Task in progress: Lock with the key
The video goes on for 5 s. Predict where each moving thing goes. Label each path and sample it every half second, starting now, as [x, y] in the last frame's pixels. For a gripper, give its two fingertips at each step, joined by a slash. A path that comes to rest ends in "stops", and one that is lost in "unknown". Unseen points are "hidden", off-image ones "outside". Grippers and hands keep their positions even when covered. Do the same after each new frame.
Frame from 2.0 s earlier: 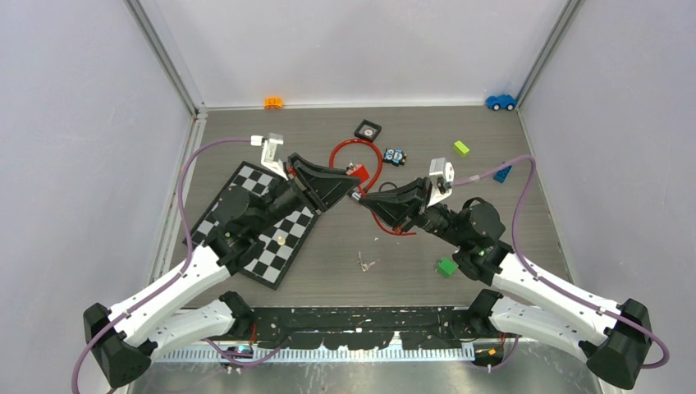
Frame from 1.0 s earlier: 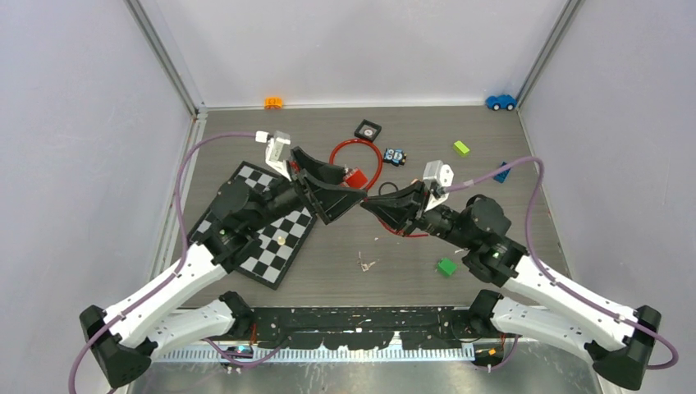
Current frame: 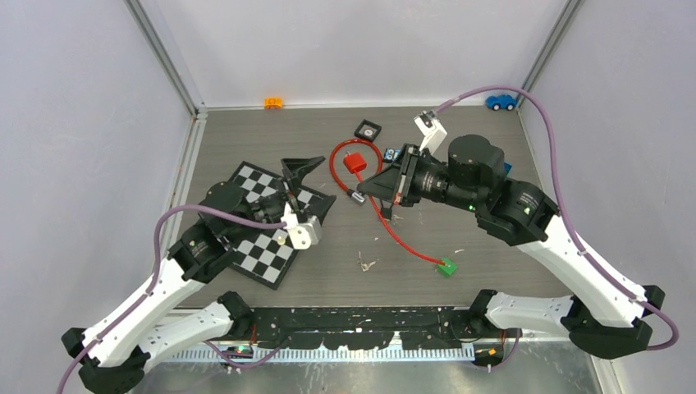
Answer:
small red cable padlock: [384, 211] [381, 220] [381, 224] [381, 227] [381, 229] [381, 231] [382, 221] [381, 224] [378, 238] [376, 251] [377, 251]
robot's left gripper: [325, 159]/[337, 197] [333, 171]/[339, 199] [345, 178]/[346, 204] [348, 176]/[348, 194] [348, 179]/[348, 190] [348, 184]/[348, 190] [336, 188]/[338, 195] [336, 223]/[338, 230] [333, 249]/[334, 256] [328, 258]/[328, 265] [328, 259]/[329, 266]
robot's right gripper: [360, 187]/[360, 187] [356, 197]/[356, 197] [351, 199]/[352, 199] [351, 203]/[351, 204] [350, 205]/[350, 205] [350, 205]/[351, 205] [374, 182]/[393, 176] [414, 205]/[428, 175] [395, 236]/[405, 212] [403, 250]/[410, 228] [405, 247]/[405, 246]

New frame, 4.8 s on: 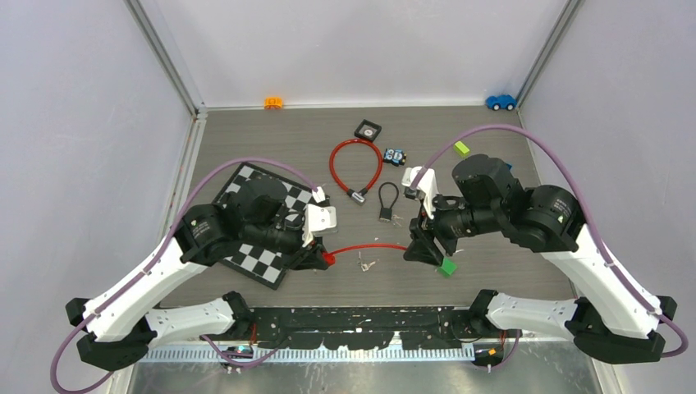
small red cable padlock: [376, 253] [377, 250] [364, 234] [352, 220] [353, 222] stops
robot's left gripper: [328, 259]/[328, 265] [334, 261]/[334, 267] [353, 246]/[354, 252] [363, 240]/[363, 247] [363, 235]/[363, 243] [364, 235]/[364, 243] stops
robot's right gripper: [405, 255]/[410, 237] [405, 249]/[405, 249] [375, 214]/[375, 213] [364, 198]/[364, 198] [368, 208]/[368, 208] [361, 205]/[361, 205] [363, 209]/[363, 209] [366, 212]/[366, 212] [365, 210]/[365, 210] stops

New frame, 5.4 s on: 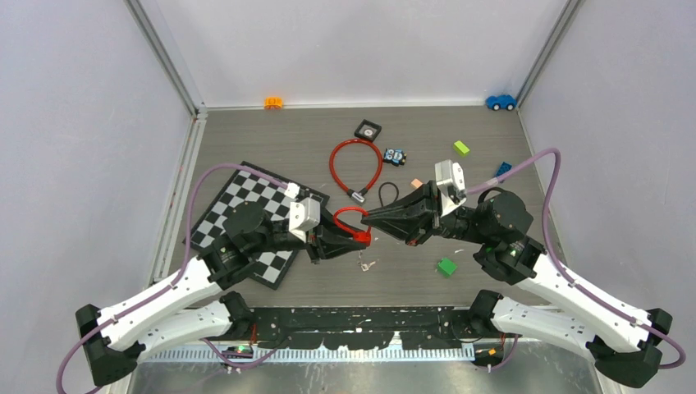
small red cable padlock: [353, 225] [353, 224] [354, 216] [355, 216] [334, 196] [310, 172] [297, 158] stops
small silver keys on ring: [361, 250] [360, 249] [358, 244] [360, 243] [350, 224] [339, 203] [334, 191] stops
robot's left gripper: [365, 234]/[366, 242] [364, 233]/[365, 240] [361, 225]/[362, 232] [360, 225]/[362, 232] [352, 212]/[355, 219] [332, 182]/[335, 188] [325, 170]/[328, 175] stops
robot's right gripper: [359, 216]/[359, 216] [357, 216]/[357, 216] [353, 223]/[354, 216] [358, 234]/[359, 219] [371, 236]/[373, 220] [354, 211]/[358, 194] [344, 183]/[350, 167] [340, 191]/[345, 173] [333, 187]/[337, 173] [334, 187]/[337, 175] [333, 184]/[334, 180]

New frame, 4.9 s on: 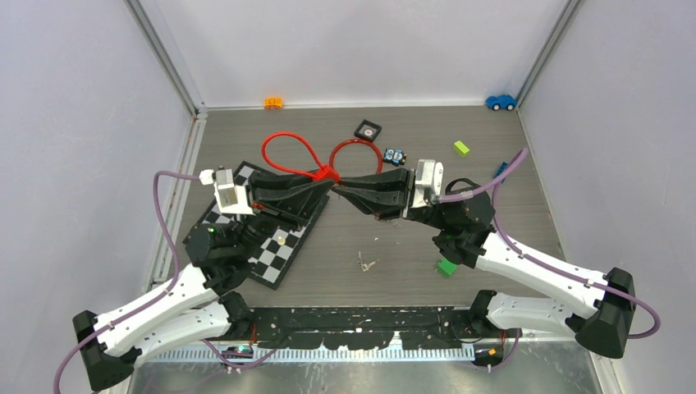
small red cable padlock: [300, 158] [298, 156] [300, 169] [305, 183] [308, 188] [310, 187] [311, 189] [312, 190] [314, 190] [317, 180] [316, 168]
small silver keys on ring: [336, 190] [336, 190] [340, 201] [347, 213] [349, 218] [347, 218] [345, 219] [346, 220] [348, 220] [350, 210] [349, 199]
robot's left gripper: [328, 171]/[330, 176] [327, 169]/[330, 175] [331, 178]/[332, 186] [336, 195]/[336, 204] [338, 195]/[338, 205] [339, 195]/[340, 205] [340, 198]/[341, 207] [342, 198]/[342, 208] [343, 198]/[343, 208] [344, 190]/[345, 199] [341, 176]/[343, 183]
robot's right gripper: [333, 185]/[334, 180] [334, 180]/[334, 180] [338, 191]/[338, 191] [340, 209]/[340, 209] [355, 210]/[354, 205] [349, 215]/[346, 199] [347, 214]/[344, 200] [345, 214]/[343, 202] [343, 211]/[343, 211] [345, 201]/[345, 201] [344, 186]/[344, 185]

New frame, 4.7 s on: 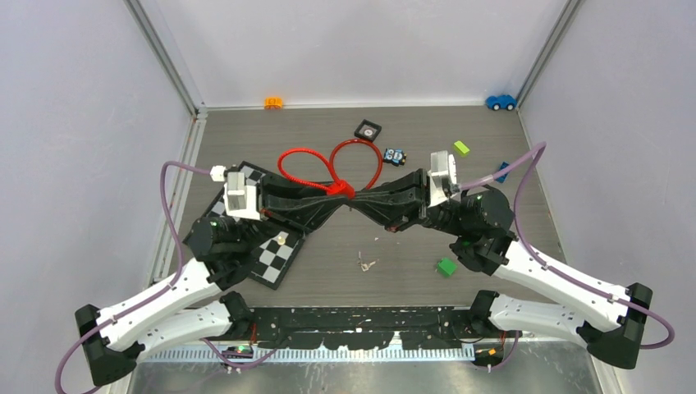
small red cable padlock: [318, 175] [315, 164] [312, 165] [308, 166] [312, 170] [315, 174] [318, 177] [324, 182] [316, 176] [313, 176] [331, 202]
small silver keys on ring: [350, 206] [348, 196] [346, 197] [345, 198] [346, 202] [348, 205] [350, 209] [353, 213] [352, 220] [354, 229] [365, 242]
robot's left gripper: [343, 184]/[344, 192] [340, 175]/[343, 182] [335, 174]/[337, 181] [335, 176]/[337, 183] [343, 184]/[345, 192] [343, 185]/[344, 193] [342, 185]/[343, 193] [344, 190]/[346, 197] [331, 187]/[333, 195] [331, 177]/[335, 183] [343, 214]/[348, 217]
robot's right gripper: [345, 194]/[345, 194] [344, 184]/[344, 184] [337, 220]/[349, 188] [344, 219]/[354, 187] [348, 210]/[350, 188] [345, 208]/[346, 193] [343, 197]/[343, 197] [346, 204]/[346, 204] [347, 221]/[347, 221] [360, 218]/[360, 218] [371, 244]/[377, 243]

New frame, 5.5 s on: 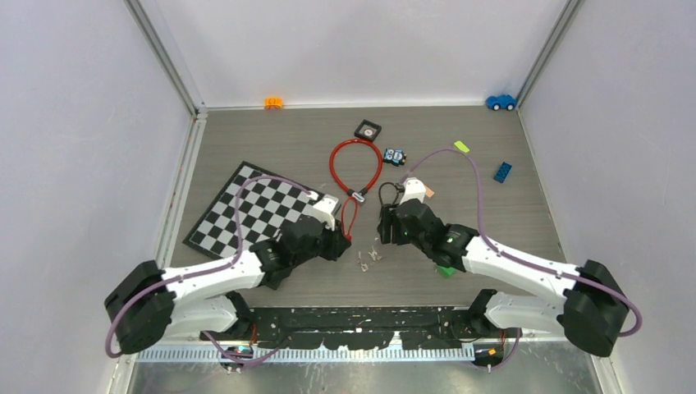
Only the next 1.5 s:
small red cable padlock: [348, 225] [351, 245] stops
robot's left gripper: [344, 239]/[348, 241] [342, 246]/[366, 256] [314, 221]/[344, 226] [285, 219]/[319, 219]
robot's right gripper: [380, 229]/[398, 226] [398, 215]/[423, 214] [397, 209]/[423, 211] [418, 188]/[438, 202]

